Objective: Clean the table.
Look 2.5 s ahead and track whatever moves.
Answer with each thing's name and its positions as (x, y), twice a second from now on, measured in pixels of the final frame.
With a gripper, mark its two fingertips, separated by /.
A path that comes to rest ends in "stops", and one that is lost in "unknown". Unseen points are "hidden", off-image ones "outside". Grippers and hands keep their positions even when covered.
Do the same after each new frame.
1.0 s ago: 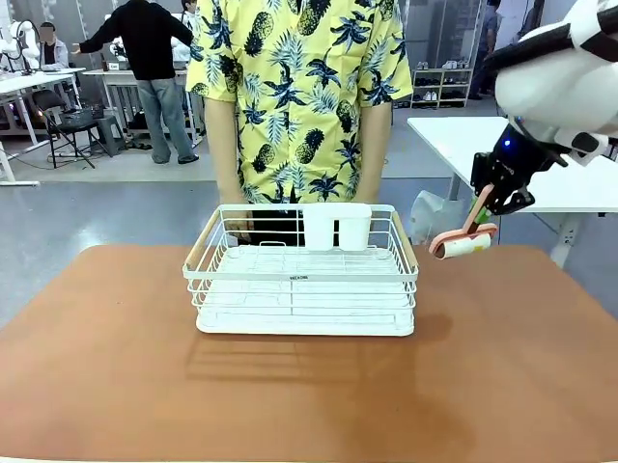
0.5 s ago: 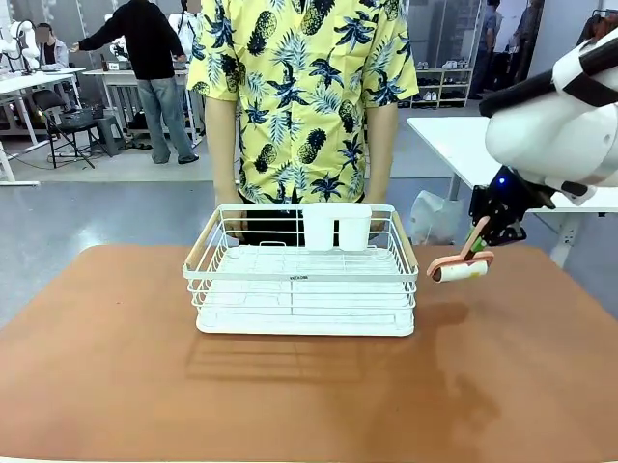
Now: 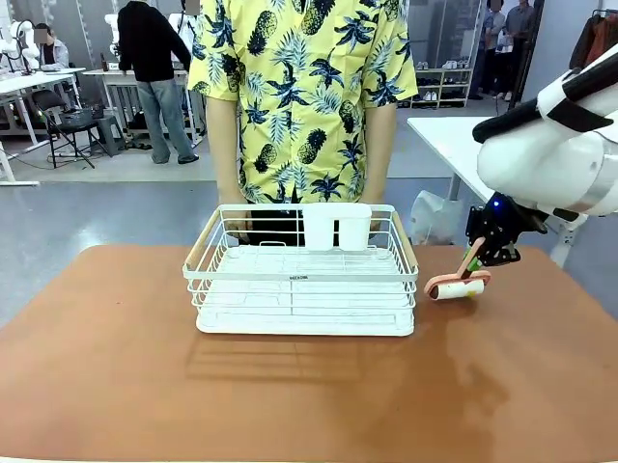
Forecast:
pink lint roller: (460, 281) (461, 288) (467, 299) (468, 306) stops
robot's right gripper: (473, 267)/(469, 260) (484, 282)/(467, 251) (497, 290)/(474, 258) (503, 283)/(478, 250) stops

